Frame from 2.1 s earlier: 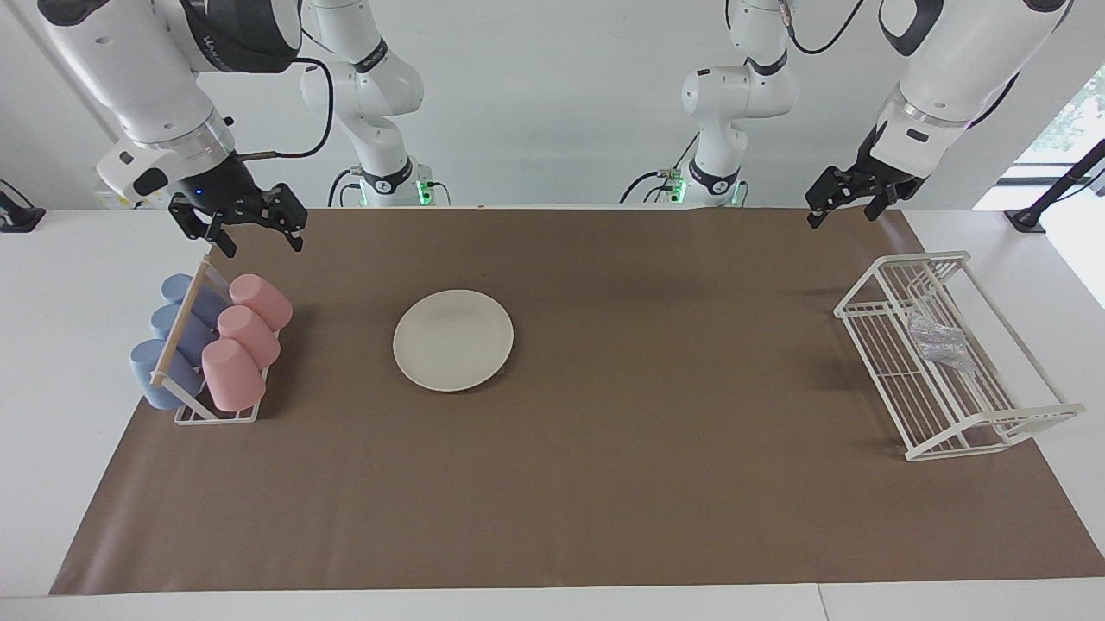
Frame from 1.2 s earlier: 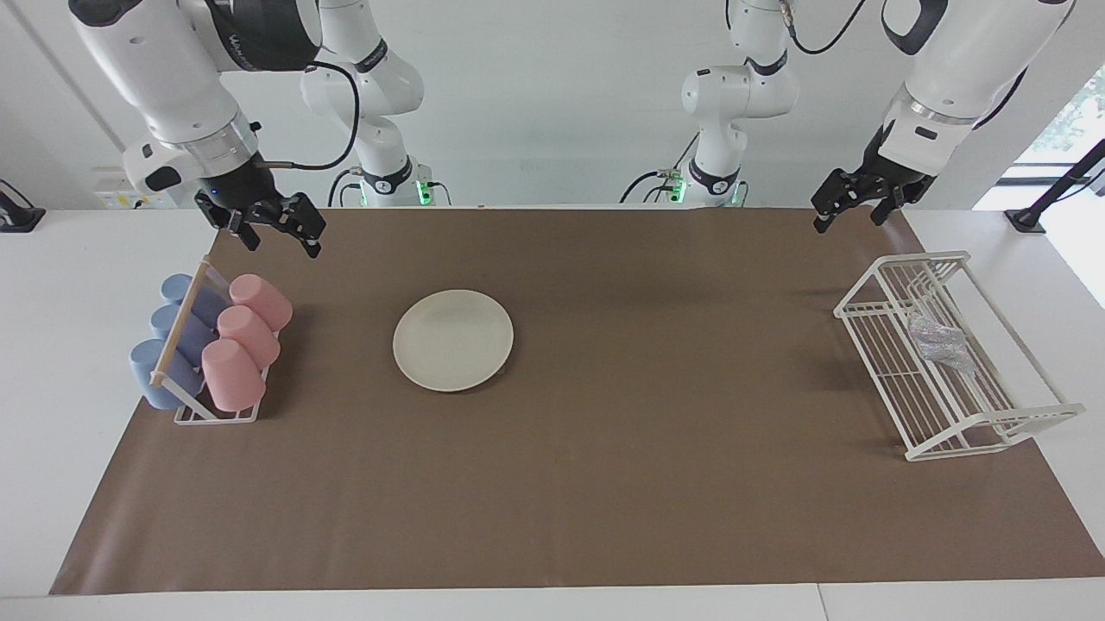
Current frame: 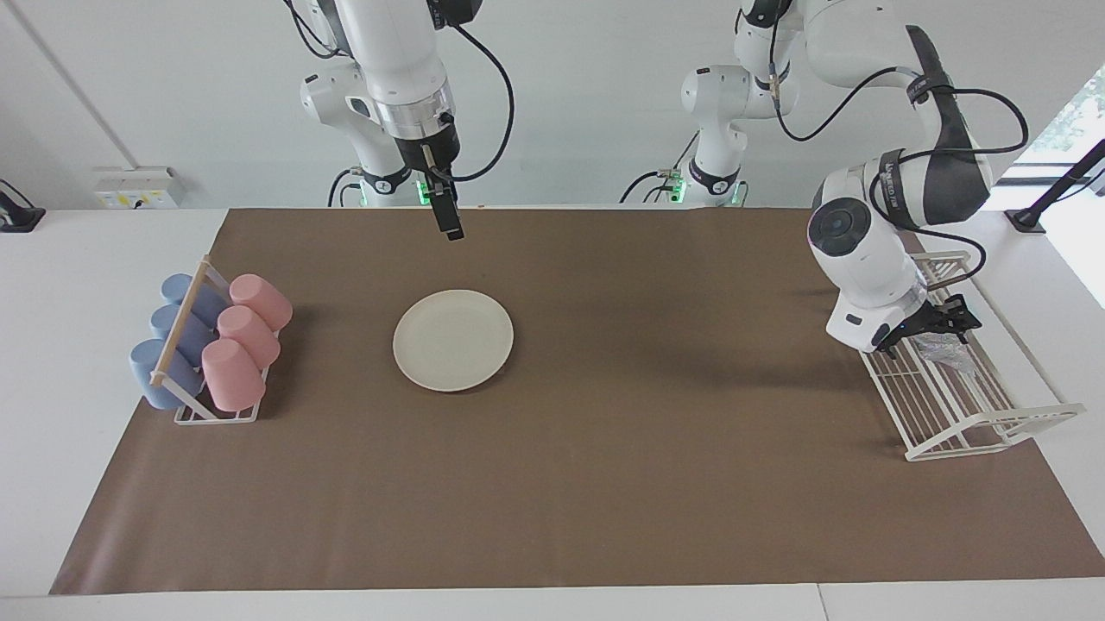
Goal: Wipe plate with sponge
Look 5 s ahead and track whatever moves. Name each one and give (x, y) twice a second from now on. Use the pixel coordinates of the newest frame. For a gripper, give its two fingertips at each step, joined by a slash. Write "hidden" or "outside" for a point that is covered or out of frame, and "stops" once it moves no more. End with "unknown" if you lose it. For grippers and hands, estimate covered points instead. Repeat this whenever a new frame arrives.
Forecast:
silver mesh sponge: (939, 342) (940, 342) (943, 343) (953, 342) (920, 323) (827, 283) (755, 248) (720, 243) (691, 247) (661, 247) (642, 240)
robot's left gripper: (895, 351)/(960, 336) (906, 357)/(969, 343) (920, 353)/(954, 343) (940, 347)/(946, 346) (902, 302)/(907, 300) (818, 263)/(821, 262) (765, 246)/(767, 246) (738, 240)/(737, 241) (709, 247)/(707, 249) (675, 246)/(675, 247) (657, 238)/(656, 240)
robot's right gripper: (447, 197)/(455, 238) (480, 193)/(488, 233) (483, 194)/(492, 235) (483, 200)/(488, 240) (509, 204)/(521, 249) (531, 204)/(542, 246) (575, 206)/(590, 248) (596, 207)/(611, 249) (601, 209)/(617, 250) (606, 212)/(622, 252) (619, 226)/(635, 264)

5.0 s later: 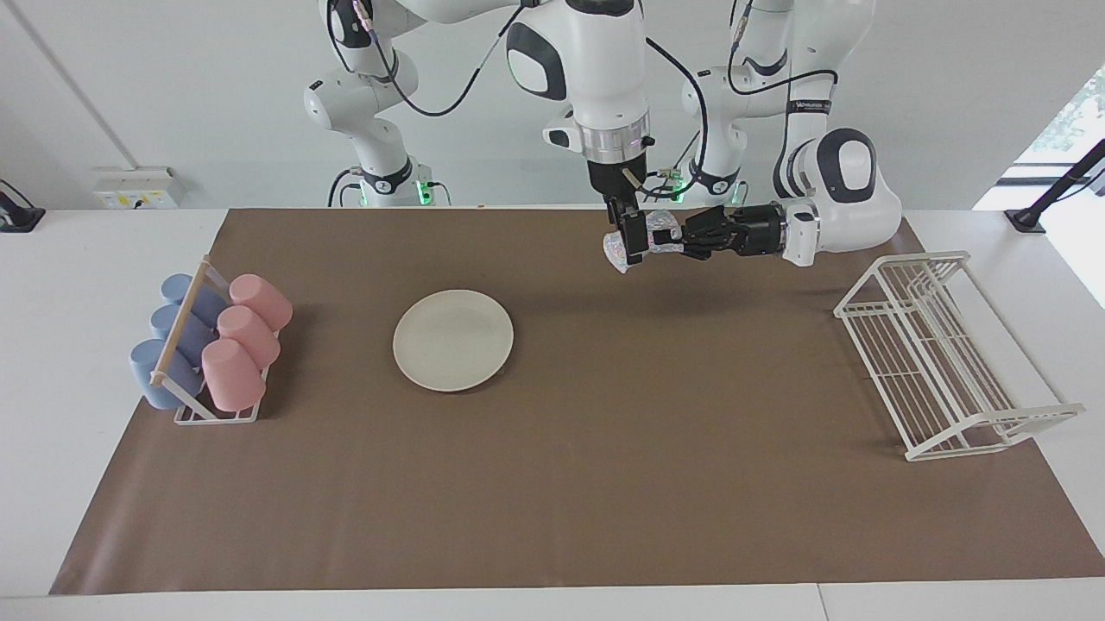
silver mesh sponge: (642, 240) (642, 240) (643, 239) (642, 239) (637, 241) (584, 277) (483, 324) (472, 327) (430, 339) (451, 335) (474, 330)
robot's left gripper: (657, 238)/(656, 240) (657, 237)/(656, 239) (656, 236)/(655, 238) (657, 234)/(655, 238) (668, 221)/(660, 248) (693, 229)/(694, 255) (723, 241)/(748, 258) (757, 246)/(800, 254) (774, 246)/(819, 251) (786, 243)/(835, 247) (785, 243)/(834, 246)
robot's right gripper: (619, 226)/(635, 264) (623, 223)/(640, 259) (628, 239)/(635, 253) (633, 246)/(635, 250) (622, 252)/(624, 256) (533, 305)/(535, 309) (474, 334)/(475, 338) (475, 332)/(477, 336) (419, 348)/(421, 352) (470, 336)/(472, 339) (468, 338)/(470, 341)

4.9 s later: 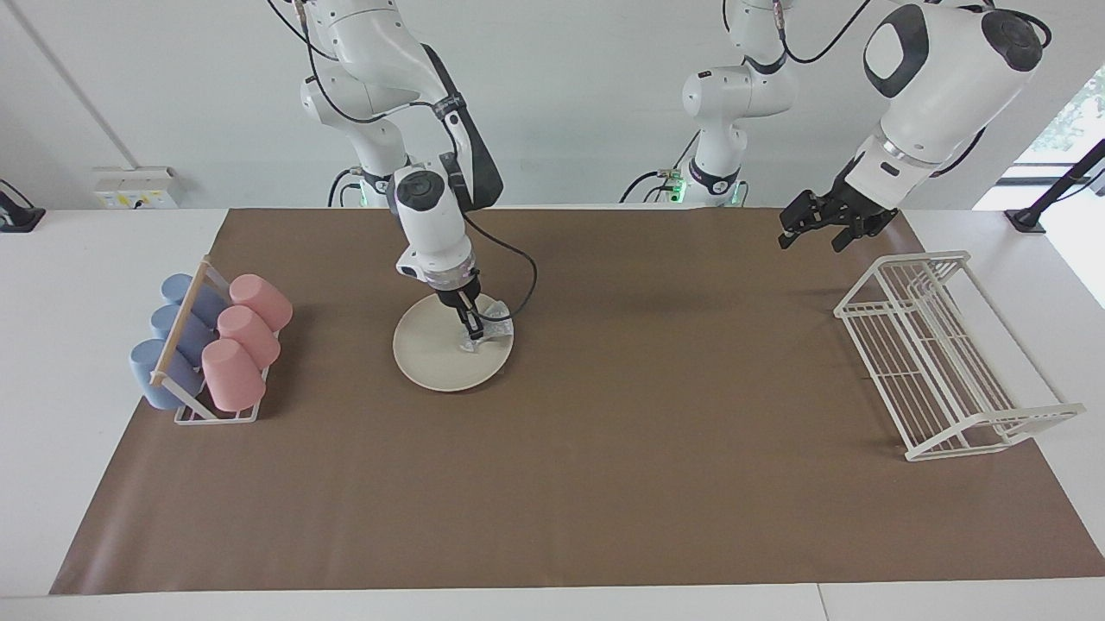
silver mesh sponge: (485, 326) (419, 348) (469, 332) (498, 325) (501, 299) (501, 245) (519, 221) (572, 220) (580, 228) stops
robot's left gripper: (785, 244)/(834, 246) (784, 243)/(833, 246) (782, 244)/(832, 247) (773, 243)/(823, 247) (767, 241)/(815, 247) (725, 229)/(753, 244) (670, 210)/(684, 235) (613, 198)/(623, 230) (598, 200)/(608, 228) (597, 216)/(598, 219) (598, 217)/(598, 219)
robot's right gripper: (475, 335)/(477, 339) (407, 356)/(409, 359) (444, 347)/(446, 350) (488, 338)/(489, 341) (495, 312)/(496, 316) (489, 253)/(490, 258) (515, 228)/(516, 232) (562, 227)/(563, 231) (569, 232)/(570, 236) stops

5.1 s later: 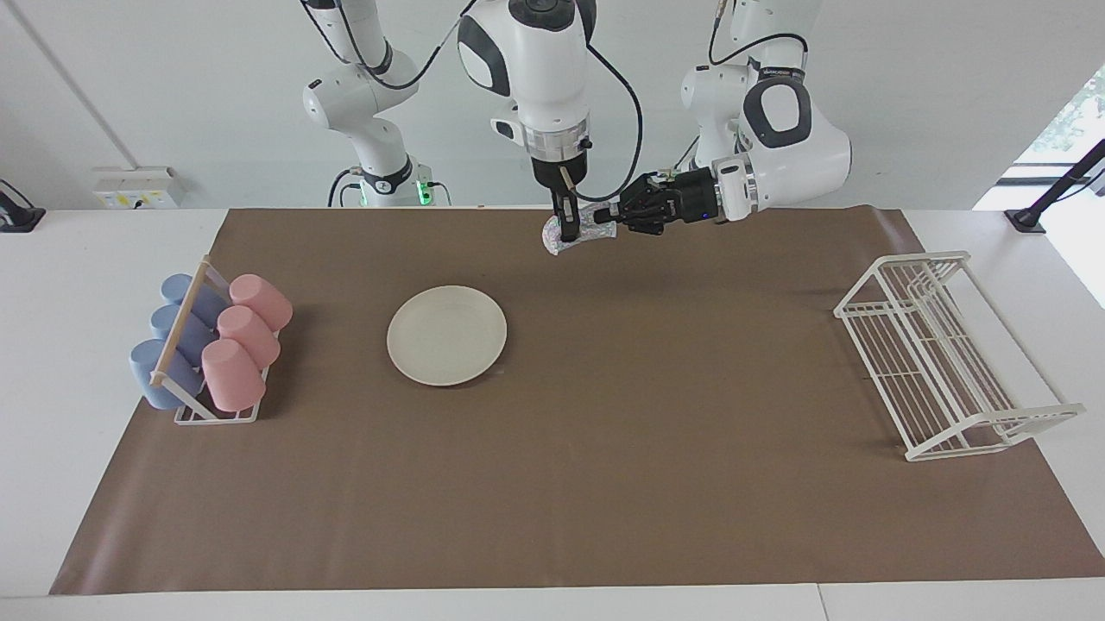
silver mesh sponge: (580, 229) (595, 238) (632, 253) (666, 260) (717, 252) (796, 245) (856, 252) (933, 302) (956, 341) (949, 348) (946, 348)
robot's left gripper: (598, 217)/(599, 219) (604, 223)/(605, 224) (645, 245)/(646, 245) (667, 248)/(669, 248) (726, 237)/(729, 236) (795, 240)/(797, 238) (864, 268)/(866, 266) (933, 316)/(936, 314) (935, 344)/(937, 343) (927, 352)/(941, 344) (903, 361)/(953, 333)
robot's right gripper: (567, 228)/(570, 241) (525, 212)/(543, 251) (411, 215)/(451, 245) (338, 216)/(386, 239) (275, 224)/(335, 222) (228, 229)/(292, 224) stops

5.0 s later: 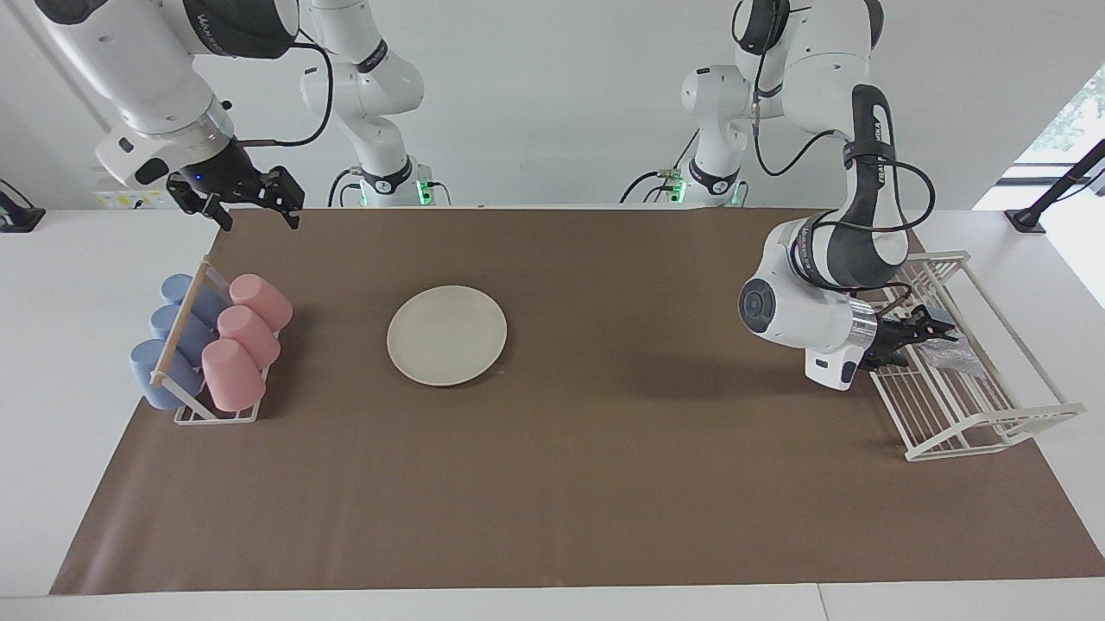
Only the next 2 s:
robot's left gripper: (903, 361)/(953, 333) (886, 354)/(942, 323) (874, 295)/(928, 268) (829, 224)/(882, 213) (814, 231)/(866, 221)

